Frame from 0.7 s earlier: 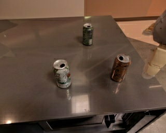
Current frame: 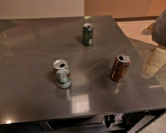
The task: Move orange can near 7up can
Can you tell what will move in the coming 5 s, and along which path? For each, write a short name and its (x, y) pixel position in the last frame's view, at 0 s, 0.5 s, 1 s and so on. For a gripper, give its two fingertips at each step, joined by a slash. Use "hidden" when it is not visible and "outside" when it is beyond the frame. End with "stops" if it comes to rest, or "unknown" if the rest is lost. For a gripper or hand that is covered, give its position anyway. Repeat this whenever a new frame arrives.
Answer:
orange can: (121, 68) (121, 68) (121, 68) (121, 68) (121, 68) (114, 67) (107, 66) (99, 67) (89, 73) (81, 77) (80, 79)
robot gripper: (145, 77)/(142, 33) (139, 79)/(135, 38) (132, 80)/(129, 42) (127, 81)/(123, 47) (122, 81)/(120, 52) (115, 76)/(113, 52) (108, 72)/(106, 52) (100, 71)/(98, 53) (90, 78)/(87, 57) (83, 83)/(79, 61) (81, 85)/(77, 64)

